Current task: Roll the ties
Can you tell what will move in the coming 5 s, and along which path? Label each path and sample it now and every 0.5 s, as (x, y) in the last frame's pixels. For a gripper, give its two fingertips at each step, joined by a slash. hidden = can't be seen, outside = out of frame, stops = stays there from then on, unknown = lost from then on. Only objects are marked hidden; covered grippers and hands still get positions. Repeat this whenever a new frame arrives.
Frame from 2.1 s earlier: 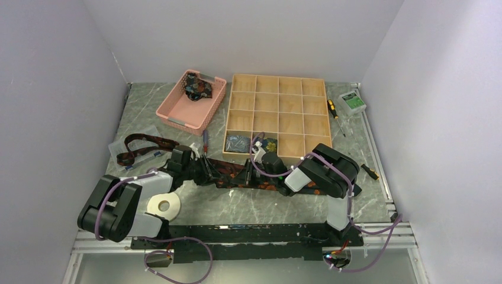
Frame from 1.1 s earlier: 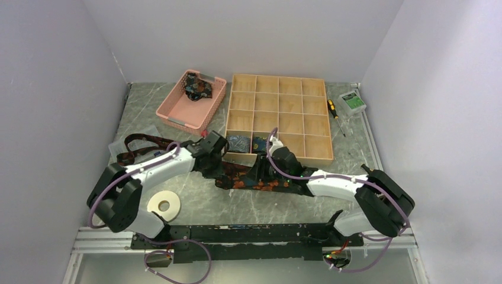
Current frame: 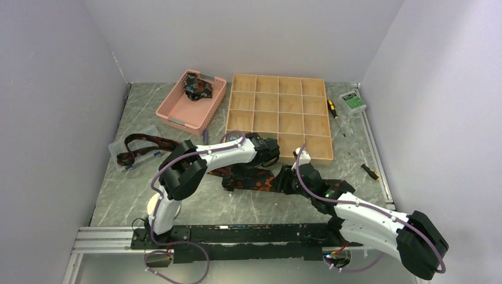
robot's left gripper: (231, 177)/(232, 177) (236, 178)/(241, 179) (244, 176)/(251, 178) (243, 175)/(252, 177) (244, 177)/(248, 178) (239, 172)/(249, 174) (228, 184)/(236, 186) (239, 197)/(242, 198) (238, 199)/(239, 199) (237, 193)/(237, 193) (236, 188)/(236, 188)
robot's right gripper: (271, 182)/(278, 181) (272, 183)/(279, 183) (270, 185)/(279, 185) (265, 183)/(276, 184) (261, 182)/(270, 183) (260, 184)/(269, 185) (251, 175)/(261, 178) (244, 168)/(256, 172) (243, 173)/(253, 178) (240, 174)/(248, 178) (241, 178)/(245, 180)

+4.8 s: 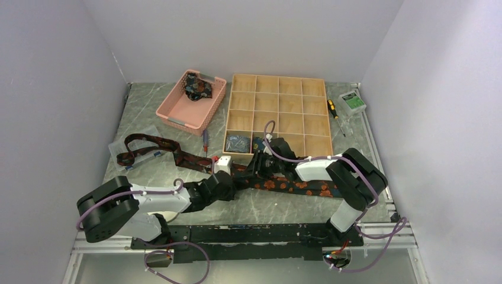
dark tie with orange flowers: (291, 185) (290, 184) (290, 182) (290, 178) (289, 173) stops
robot's left gripper: (236, 189)/(236, 189) (236, 187)/(236, 187) (236, 186)/(236, 186) (236, 184)/(236, 184) (240, 175)/(240, 175) (242, 174)/(242, 174) (243, 175)/(243, 175) (237, 180)/(238, 180) (229, 174)/(229, 174) (239, 177)/(239, 177) (247, 176)/(247, 176)
robot's right gripper: (241, 176)/(245, 178) (239, 176)/(249, 179) (250, 177)/(254, 177) (263, 185)/(267, 186) (271, 175)/(276, 176) (280, 178)/(288, 180) (288, 173)/(295, 176) (275, 170)/(287, 173) (252, 159)/(262, 163) (251, 157)/(259, 160) (251, 158)/(255, 161)

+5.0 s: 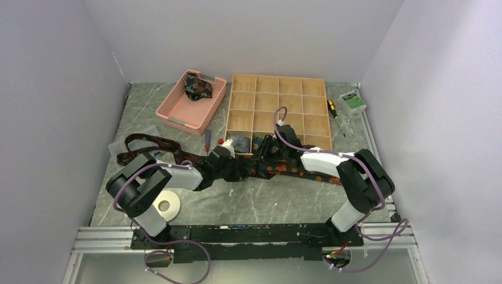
dark tie with orange flowers: (288, 169) (288, 169) (287, 170) (283, 169) (282, 169) (282, 170) (279, 169) stops
robot's left gripper: (247, 175)/(247, 175) (247, 173)/(247, 173) (230, 166)/(230, 166) (217, 169)/(218, 169) (212, 169)/(220, 168) (205, 161)/(214, 160) (195, 165)/(207, 162) (178, 168)/(191, 163) (183, 167)/(197, 163) (187, 158)/(192, 157) (195, 171)/(195, 171)
robot's right gripper: (251, 159)/(255, 161) (251, 158)/(261, 163) (249, 164)/(254, 167) (235, 157)/(242, 157) (244, 158)/(255, 159) (216, 165)/(225, 164) (234, 161)/(244, 162) (210, 167)/(218, 164) (262, 167)/(273, 167) (271, 168)/(282, 170) (287, 174)/(297, 180)

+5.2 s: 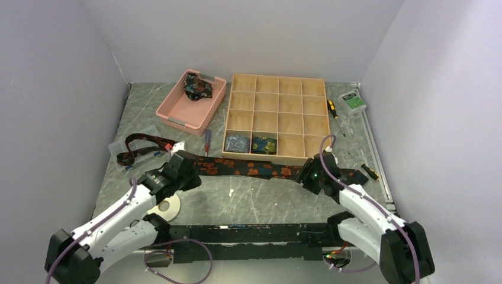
dark tie with orange flowers: (278, 171) (277, 171) (275, 171) (275, 171) (284, 172) (289, 172) (288, 171) (296, 173) (308, 176) stops
small black and yellow screwdriver: (369, 172) (369, 172) (369, 172) (369, 172) (369, 172) (369, 172) (369, 172) (374, 170) (380, 168) stops
robot's left gripper: (195, 181)/(200, 180) (178, 171)/(191, 167) (181, 161)/(193, 161) (188, 164)/(189, 164) (220, 166)/(220, 166) (233, 183)/(233, 183) (202, 194)/(202, 194) (228, 196)/(228, 196) (228, 193)/(228, 193) (219, 193)/(219, 193) (207, 197)/(216, 192)
robot's right gripper: (294, 179)/(303, 185) (275, 166)/(287, 168) (272, 167)/(283, 168) (272, 166)/(283, 167) (274, 164)/(286, 165) (284, 156)/(296, 159) (296, 170)/(307, 176) (326, 165)/(333, 176) (323, 159)/(334, 169) (274, 179)/(287, 179) (261, 183)/(274, 178)

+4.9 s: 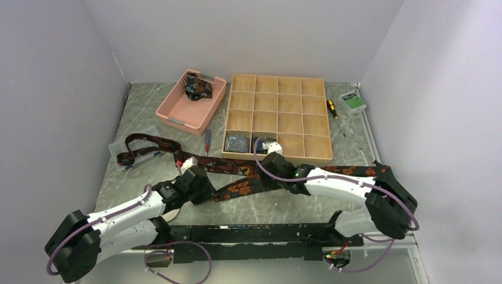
robot's left gripper: (209, 197)/(217, 192) (202, 193)/(211, 190) (203, 194)/(212, 191) (205, 193)/(214, 190) (207, 195)/(216, 191) (207, 194)/(216, 191) (206, 192)/(216, 189) (208, 191)/(217, 189) (209, 191)/(213, 190) (209, 189)/(210, 188) (205, 187)/(206, 186)
robot's right gripper: (262, 183)/(275, 179) (261, 187)/(271, 182) (265, 183)/(265, 183) (257, 183)/(265, 178) (260, 184)/(264, 182) (261, 179)/(262, 178) (260, 177)/(261, 177) (256, 179)/(262, 175) (247, 179)/(249, 177) (249, 178)/(251, 177) (251, 174)/(253, 174)

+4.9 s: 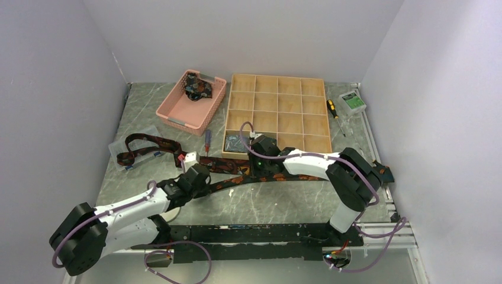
robot's left gripper: (206, 187)/(207, 187) (197, 187)/(207, 185) (199, 186)/(209, 183) (205, 187)/(211, 185) (207, 188)/(207, 188) (205, 180)/(205, 180) (215, 176)/(215, 176) (216, 176)/(216, 176) (226, 177)/(226, 177) (232, 180)/(234, 180) (228, 177)/(239, 177)
robot's right gripper: (251, 175)/(253, 174) (235, 168)/(239, 167) (228, 182)/(229, 181) (228, 183)/(229, 183) (228, 183)/(229, 183) (224, 182)/(225, 182) (213, 183)/(214, 183) (222, 180)/(224, 179) (250, 170)/(253, 170) (259, 175)/(262, 175) (256, 176)/(261, 176)

